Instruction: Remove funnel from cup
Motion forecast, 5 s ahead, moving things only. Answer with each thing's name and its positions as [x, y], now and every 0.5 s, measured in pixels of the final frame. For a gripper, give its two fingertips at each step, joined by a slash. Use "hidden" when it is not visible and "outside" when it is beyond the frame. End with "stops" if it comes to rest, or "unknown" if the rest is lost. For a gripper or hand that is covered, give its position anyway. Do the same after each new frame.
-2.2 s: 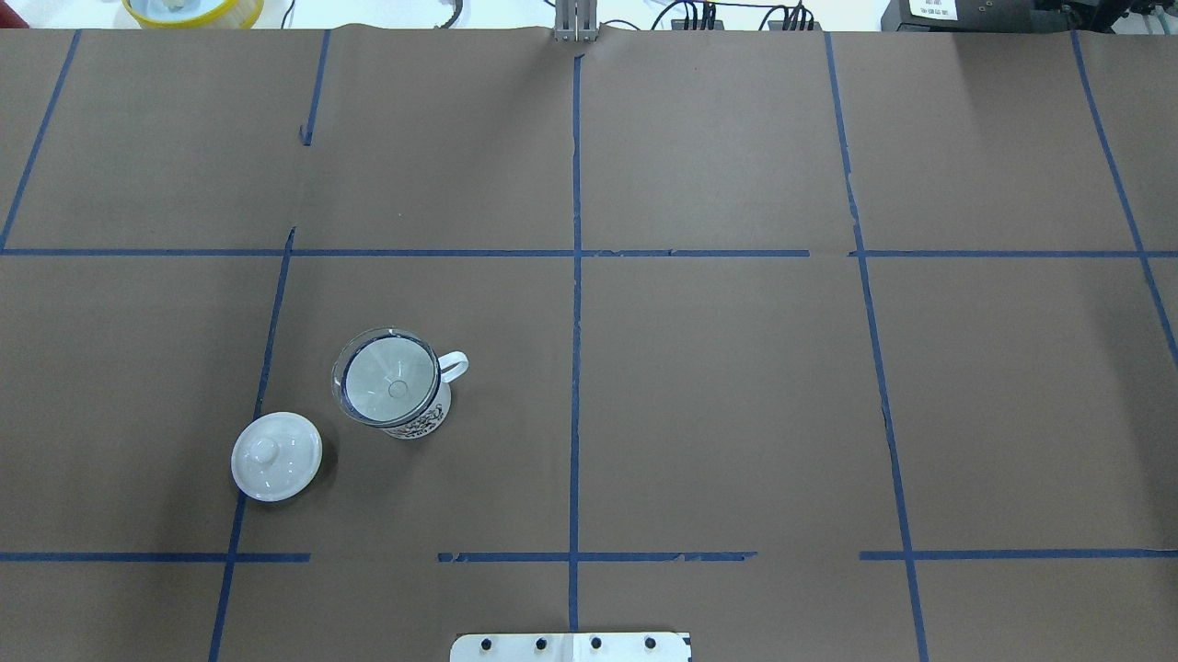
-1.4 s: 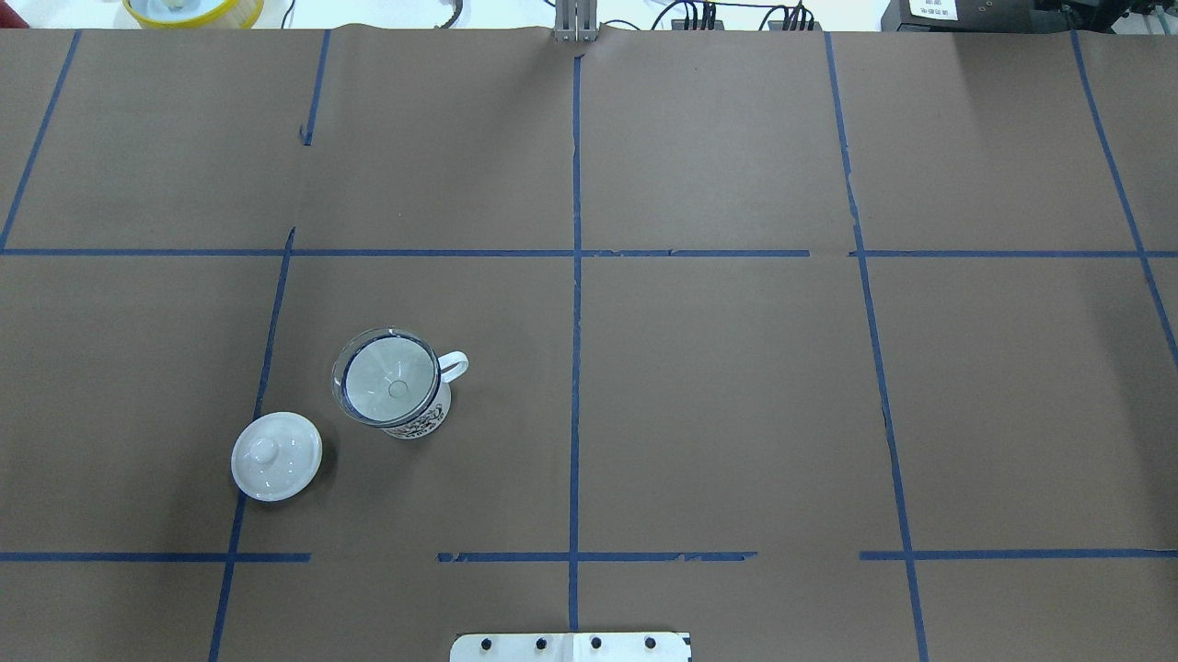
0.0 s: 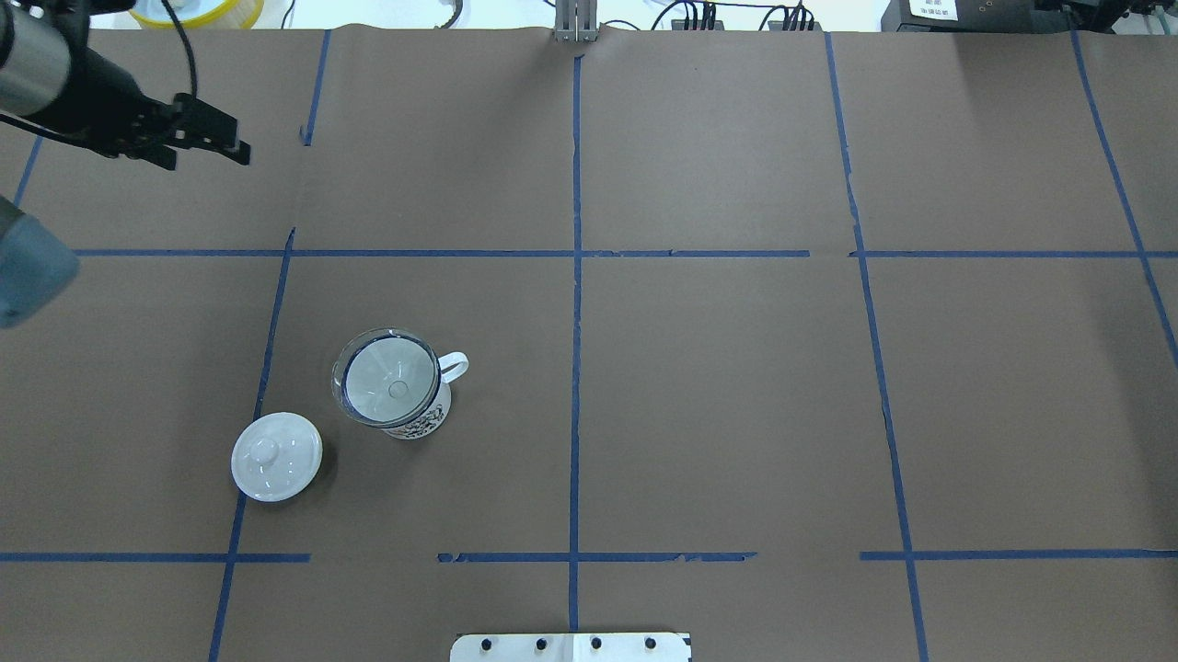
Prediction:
clear funnel: [387, 379] [387, 379] [387, 379] [387, 379] [387, 377] [385, 358] [375, 303] [367, 248] [375, 183] [371, 156] [360, 164]
robot's left gripper: [152, 155]/[220, 153] [322, 271]/[396, 257] [376, 350]/[451, 336] [392, 368]/[459, 357] [430, 366]/[440, 364] [435, 363]/[438, 363] [398, 303]/[401, 302] [416, 165]/[418, 163] [401, 92]/[401, 89] [367, 118]/[367, 115] [360, 126]/[361, 117]

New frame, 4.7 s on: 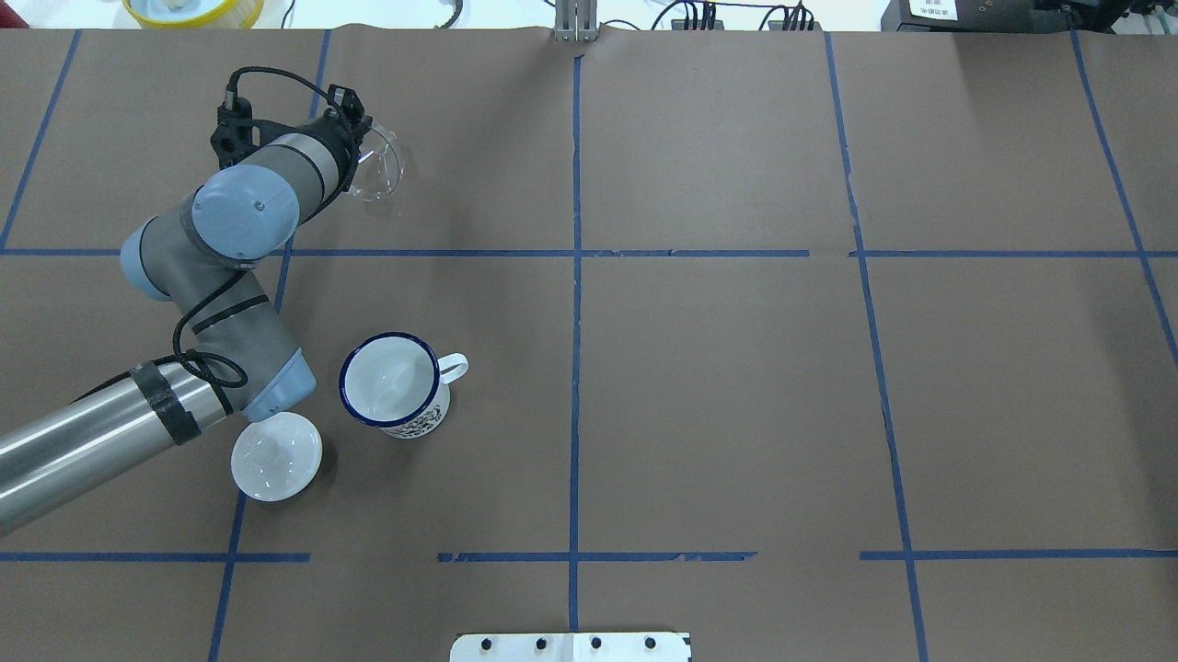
robot's left gripper: [363, 123]/[363, 121] [358, 134]/[364, 105] [355, 149]/[384, 91] [267, 197]/[330, 158] [129, 308]/[208, 289] [179, 414]/[257, 403] [216, 426]/[290, 418] [237, 436]/[309, 429] [236, 443]/[307, 437] [244, 444]/[300, 439] [241, 445]/[297, 440]

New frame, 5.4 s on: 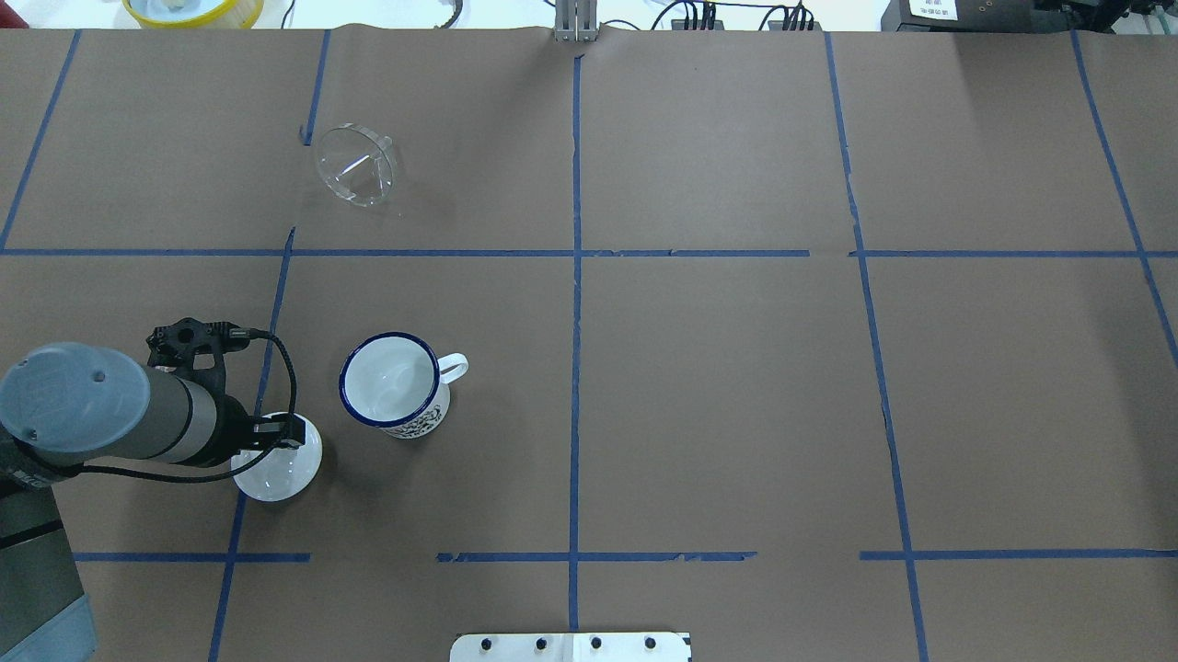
white lid with knob: [276, 456] [276, 456] [270, 457] [249, 452] [225, 419] [300, 370] [380, 346] [392, 357] [394, 370] [386, 378] [383, 382]
robot's left gripper: [241, 446]/[295, 441] [248, 446]/[294, 442] [259, 448]/[286, 445] [225, 450]/[254, 447] [194, 403]/[225, 398] [302, 345]/[335, 339] [359, 332]/[390, 326] [367, 342]/[398, 337] [373, 355]/[403, 349] [363, 364]/[394, 358] [361, 368]/[392, 362]

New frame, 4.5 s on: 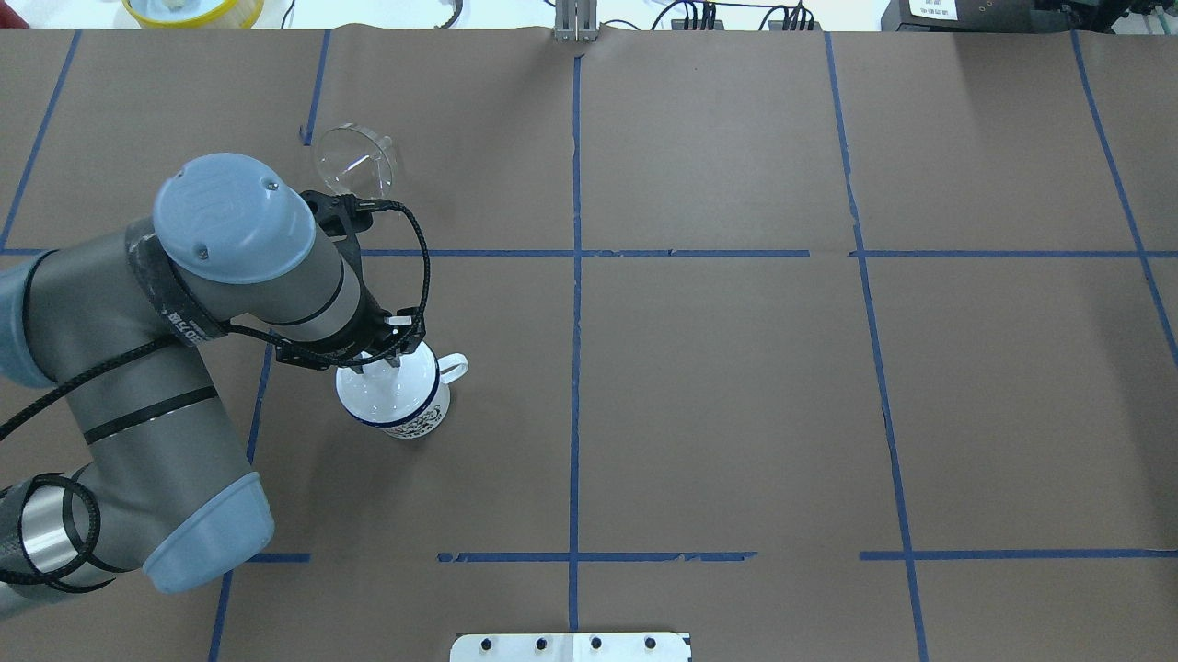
robot's left gripper: [363, 364]/[393, 359] [361, 368]/[392, 363] [365, 370]/[395, 365] [366, 370]/[396, 365] [365, 371]/[396, 365] [343, 368]/[406, 358] [200, 280]/[285, 287] outside outside outside outside

